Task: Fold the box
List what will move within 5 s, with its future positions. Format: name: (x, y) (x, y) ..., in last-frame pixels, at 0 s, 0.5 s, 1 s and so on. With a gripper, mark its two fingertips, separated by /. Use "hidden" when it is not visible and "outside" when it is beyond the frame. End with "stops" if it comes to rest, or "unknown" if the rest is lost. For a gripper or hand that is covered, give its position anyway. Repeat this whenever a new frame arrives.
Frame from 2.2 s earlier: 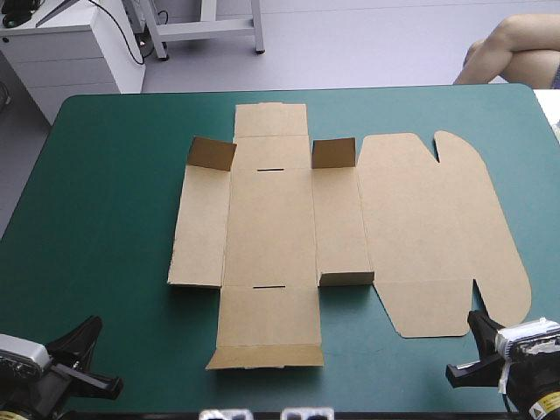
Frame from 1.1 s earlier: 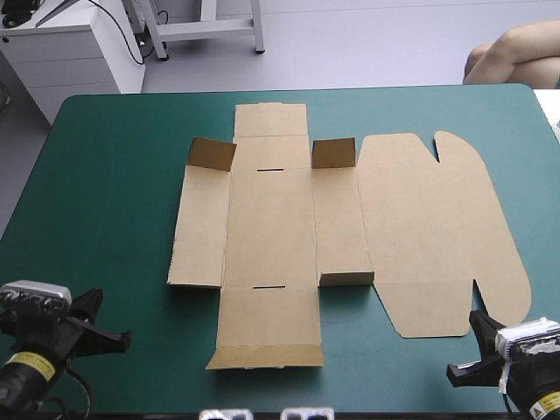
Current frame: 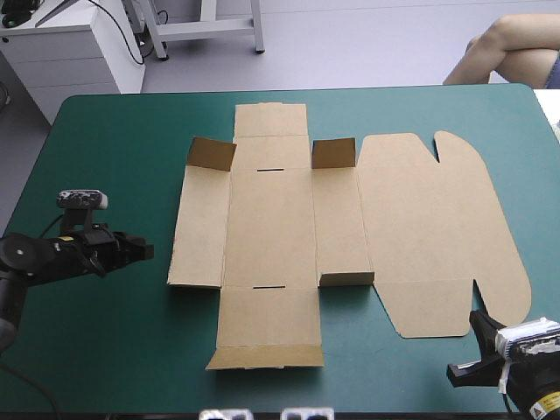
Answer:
brown cardboard box: (344, 234) (344, 234) (344, 234) (344, 234) (345, 233) (330, 232) (292, 229) (288, 239) (279, 247) (284, 244) (310, 250)
left gripper: (150, 247)/(151, 254) (156, 240)/(155, 245) (181, 240)/(165, 253) (192, 244)/(177, 257) (219, 246)/(204, 256) (200, 240)/(195, 243) (161, 216)/(157, 216) (172, 202)/(168, 199) (203, 173)/(200, 169) (228, 158)/(227, 154) (256, 163)/(255, 159)

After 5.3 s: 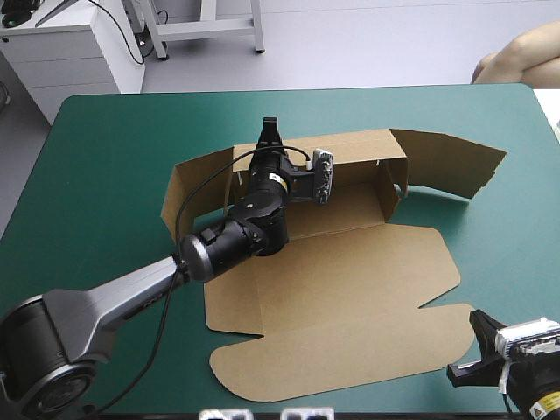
brown cardboard box: (326, 253) (327, 264) (329, 284) (316, 282) (307, 278) (307, 280) (308, 280) (308, 280) (307, 280) (301, 281) (292, 283)
left gripper: (272, 166)/(271, 162) (272, 178)/(271, 173) (273, 194)/(273, 190) (263, 184)/(263, 180) (253, 179)/(253, 174) (254, 185)/(254, 181) (254, 187)/(254, 183) (253, 187)/(253, 183) stops
right gripper: (471, 315)/(476, 312) (471, 315)/(476, 312) (471, 315)/(476, 312) (471, 315)/(476, 312) (471, 315)/(476, 312) (471, 315)/(476, 312) (476, 285)/(482, 282) (469, 205)/(474, 202) (438, 124)/(443, 122) (411, 159)/(416, 158) (400, 190)/(404, 189)

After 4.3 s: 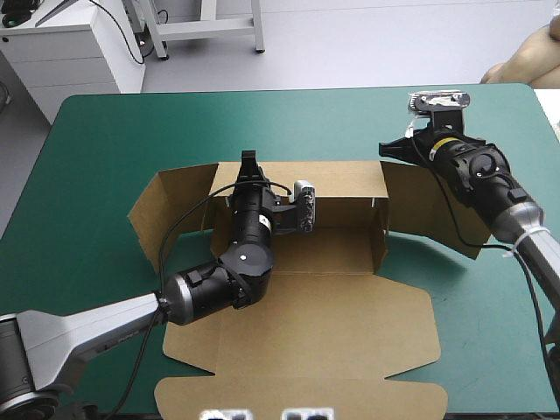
brown cardboard box: (306, 280) (293, 283) (290, 283) (287, 284) (285, 284) stops
right gripper: (417, 143)/(422, 141) (404, 180)/(408, 179) (396, 202)/(400, 200) (388, 224)/(391, 220) (381, 252)/(384, 247) (375, 284)/(377, 279) (358, 257)/(379, 237) (384, 185)/(393, 174) (406, 146)/(410, 141) (418, 130)/(423, 128) (408, 163)/(412, 161)

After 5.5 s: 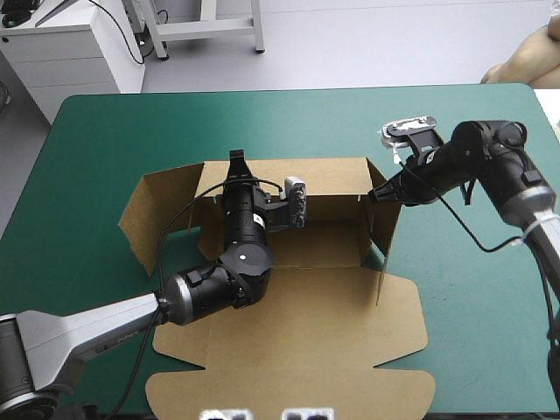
brown cardboard box: (279, 283) (278, 283) (278, 283) (277, 283) (277, 283) (278, 283) (279, 282) (281, 280) (289, 279) (297, 279) (303, 277)
left gripper: (239, 186)/(239, 182) (239, 186)/(239, 182) (239, 187)/(239, 182) (238, 187)/(238, 183) (238, 187)/(238, 183) (239, 187)/(239, 183) (238, 187)/(238, 182) (238, 186)/(238, 182) (242, 187)/(242, 182) (258, 195)/(259, 173) (282, 214)/(285, 165)
right gripper: (397, 198)/(402, 196) (384, 222)/(387, 218) (380, 225)/(383, 220) (376, 228)/(379, 222) (366, 239)/(369, 234) (356, 245)/(358, 240) (348, 238)/(364, 229) (342, 224)/(374, 210) (353, 214)/(374, 204) (368, 209)/(376, 205) (371, 204)/(378, 201)

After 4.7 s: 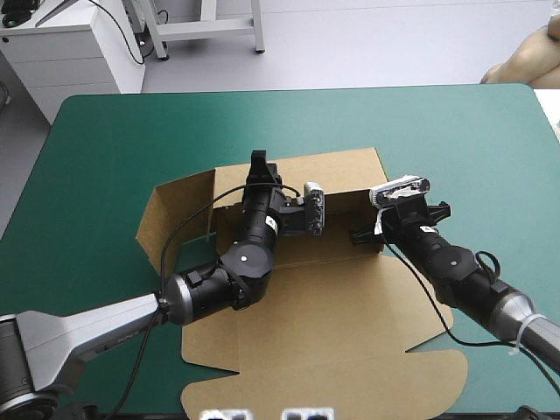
brown cardboard box: (299, 279) (306, 275) (310, 272) (313, 270) (313, 269) (316, 268) (320, 278) (325, 283) (329, 279) stops
left gripper: (269, 202)/(270, 165) (293, 223)/(297, 166) (284, 227)/(276, 175) (274, 229)/(254, 185) (153, 176)/(154, 155) (97, 187)/(97, 181) (98, 185)/(97, 178) (98, 184)/(97, 178) stops
right gripper: (371, 208)/(377, 205) (372, 201)/(378, 198) (375, 193)/(381, 190) (378, 186)/(384, 182) (378, 185)/(384, 182) (379, 184)/(385, 181) (382, 192)/(388, 189) (405, 200)/(411, 198) (399, 196)/(405, 194) (391, 188)/(397, 186) (381, 184)/(409, 184)

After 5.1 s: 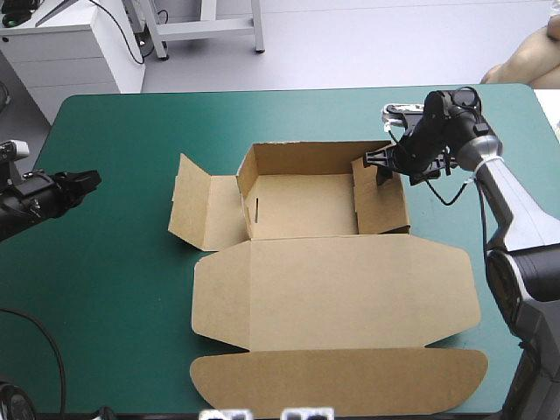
brown cardboard box: (329, 276) (329, 277) (329, 277) (334, 257) (323, 247) (316, 242) (345, 243) stops
left gripper: (100, 180)/(98, 174) (99, 180)/(98, 174) (99, 180)/(98, 174) (106, 186)/(104, 180) (125, 200)/(124, 194) (172, 197)/(171, 192) (222, 187)/(221, 182) (229, 182)/(228, 175) (230, 175)/(231, 164) (230, 172)/(234, 158) (234, 176)/(238, 163)
right gripper: (379, 183)/(411, 184) (379, 205)/(412, 205) (380, 225)/(413, 225) (400, 197)/(416, 196) (404, 179)/(411, 176) (394, 179)/(401, 176) (394, 181)/(401, 178) stops

